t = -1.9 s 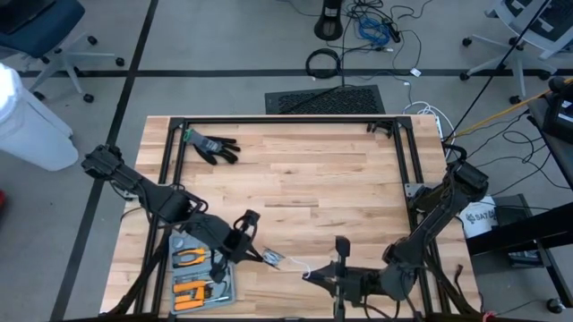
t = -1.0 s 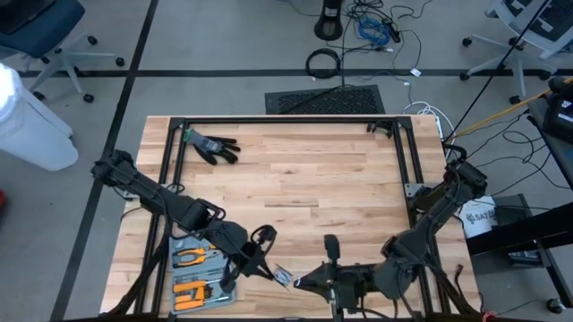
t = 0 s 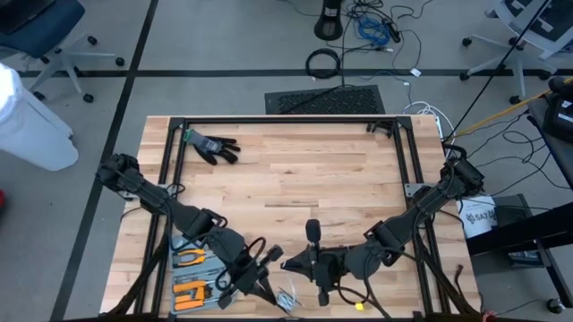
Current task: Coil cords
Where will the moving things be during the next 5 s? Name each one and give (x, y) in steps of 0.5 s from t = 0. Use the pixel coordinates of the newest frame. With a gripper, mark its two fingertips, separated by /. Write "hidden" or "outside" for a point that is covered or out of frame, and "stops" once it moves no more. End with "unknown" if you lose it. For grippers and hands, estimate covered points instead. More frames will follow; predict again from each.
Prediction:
wire spool: (286, 302) (287, 304) (290, 300) (283, 299) (274, 263) (269, 250) (270, 249) (270, 249) (273, 249) (273, 259) (277, 271)
white cord: (288, 296) (288, 300) (289, 298) (287, 296) (275, 264) (269, 252) (270, 251) (270, 251) (273, 253) (275, 263) (280, 279)
robot's left gripper: (274, 305)/(274, 305) (272, 312)/(271, 312) (279, 300)/(278, 300) (275, 300)/(274, 300) (260, 264)/(260, 265) (259, 251)/(259, 252) (259, 251)/(259, 252) (260, 252)/(260, 252) (262, 249)/(261, 250) (265, 260)/(265, 260) (263, 273)/(262, 274)
robot's right gripper: (280, 263)/(280, 263) (281, 270)/(281, 270) (288, 294)/(288, 294) (291, 276)/(291, 276) (297, 280)/(297, 269) (270, 277)/(274, 266) (270, 269)/(271, 267) (268, 268)/(273, 259) (279, 271)/(279, 271) (281, 279)/(281, 279) (293, 303)/(293, 303)

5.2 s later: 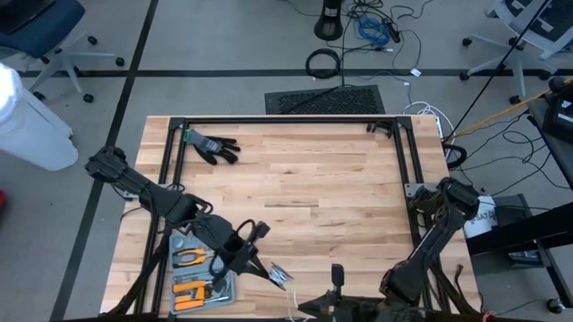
wire spool: (279, 276) (290, 286) (292, 295) (291, 297) (292, 294) (292, 291) (292, 286) (291, 281) (289, 284) stops
robot's left gripper: (268, 276)/(268, 276) (278, 288)/(278, 288) (280, 295)/(280, 296) (280, 300)/(280, 300) (280, 304)/(279, 304) (281, 305)/(281, 306) (280, 285)/(280, 286) (281, 282)/(281, 282) (280, 285)/(280, 286) stops
robot's right gripper: (298, 307)/(298, 307) (302, 299)/(302, 299) (299, 290)/(299, 290) (287, 275)/(287, 275) (288, 288)/(288, 288) (304, 289)/(300, 279) (304, 281)/(305, 271) (288, 265)/(294, 252) (287, 260)/(292, 250) (295, 264)/(302, 251) (283, 252)/(288, 243)

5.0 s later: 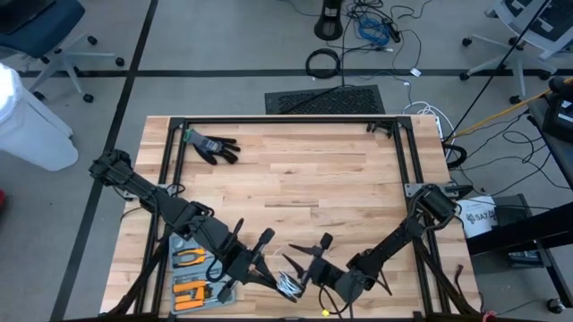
wire spool: (289, 286) (291, 281) (290, 281) (288, 283) (278, 304) (284, 292) (292, 266) (286, 253) (283, 250) (277, 256) (275, 255)
white cord: (286, 278) (290, 279) (292, 281) (294, 283) (277, 302) (283, 292) (295, 273) (296, 267) (295, 265) (291, 270) (281, 260)
robot's left gripper: (278, 288)/(278, 289) (280, 285)/(279, 286) (287, 261)/(287, 262) (278, 283)/(277, 283) (268, 304)/(268, 305) (275, 292)/(275, 292) (283, 267)/(283, 268) (276, 255)/(276, 255) (274, 250)/(273, 251) (267, 258)/(267, 259) (264, 259)/(264, 259)
robot's right gripper: (283, 252)/(288, 243) (287, 258)/(287, 258) (305, 297)/(305, 297) (307, 286)/(307, 286) (287, 273)/(287, 273) (291, 287)/(291, 287) (308, 294)/(308, 294) (316, 299)/(316, 299) (327, 306)/(327, 306) (331, 310)/(331, 310) (331, 303)/(332, 302)

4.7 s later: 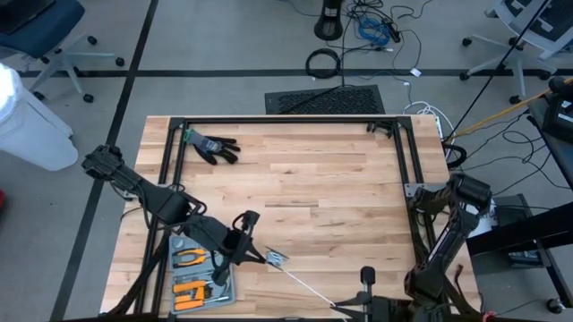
white cord: (290, 272) (276, 254) (273, 252) (271, 250) (269, 250) (269, 251) (270, 252) (270, 254) (270, 255) (271, 257) (280, 257)
robot's left gripper: (265, 260)/(265, 260) (264, 257)/(264, 257) (262, 249)/(262, 250) (261, 250)/(261, 250) (260, 252)/(260, 253) (259, 255)/(259, 256) (262, 257)/(261, 258) (262, 258)/(262, 259) (264, 260)/(263, 262) (260, 264)/(257, 274) (261, 260)/(264, 269)
robot's right gripper: (332, 308)/(332, 308) (329, 295)/(330, 287) (295, 266)/(298, 253) (282, 250)/(283, 242) (280, 248)/(282, 242) (281, 249)/(282, 242) (279, 248)/(280, 241) (279, 249)/(279, 247) (279, 248)/(279, 248) (280, 250)/(280, 250) (293, 252)/(293, 252)

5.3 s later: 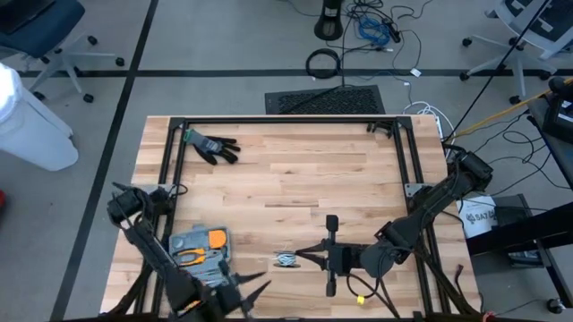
wire spool: (286, 259) (294, 257) (311, 244) (316, 241) (318, 246) (320, 248) (319, 244) (317, 226) (315, 208) (315, 202) (315, 208)
white cord: (286, 259) (294, 257) (309, 245) (314, 241) (316, 246) (318, 248) (317, 244) (316, 227) (315, 210) (316, 204) (316, 209)
robot's left gripper: (266, 272)/(270, 280) (260, 272)/(265, 280) (275, 245)/(281, 252) (282, 248)/(287, 256) (278, 252)/(284, 259) (290, 249)/(296, 256) (297, 250)/(298, 251) (307, 236)/(307, 236) (328, 225)/(328, 225) (337, 226)/(337, 226) (340, 235)/(340, 235)
robot's right gripper: (296, 252)/(296, 252) (304, 250)/(304, 250) (323, 235)/(323, 235) (326, 233)/(326, 233) (329, 239)/(329, 239) (329, 240)/(329, 240) (329, 240)/(329, 240) (328, 231)/(328, 231) (329, 201)/(329, 201) (329, 199)/(329, 199) (324, 207)/(324, 207)

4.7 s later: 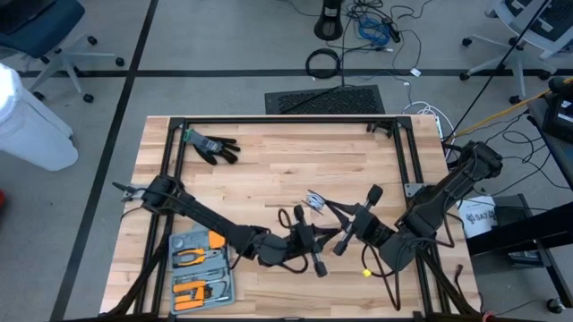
wire spool: (315, 202) (314, 211) (314, 226) (318, 241) (320, 250) (322, 246) (324, 240) (328, 239) (339, 241) (344, 240) (346, 241)
white cord: (316, 204) (315, 213) (314, 229) (314, 242) (314, 250) (316, 248) (320, 241) (325, 240) (335, 242) (340, 242) (341, 243)
robot's left gripper: (340, 229)/(340, 229) (337, 243)/(337, 243) (318, 243)/(318, 243) (296, 250)/(296, 250) (291, 259)/(291, 259) (294, 265)/(295, 269) (290, 263)/(293, 272) (288, 232)/(292, 239) (315, 259)/(315, 261) (326, 225)/(326, 225) (319, 227)/(321, 234)
robot's right gripper: (327, 201)/(327, 201) (325, 209)/(325, 209) (324, 223)/(324, 223) (329, 237)/(329, 237) (330, 244)/(330, 244) (331, 240)/(331, 240) (334, 235)/(334, 235) (338, 231)/(338, 231) (352, 233)/(352, 233) stops

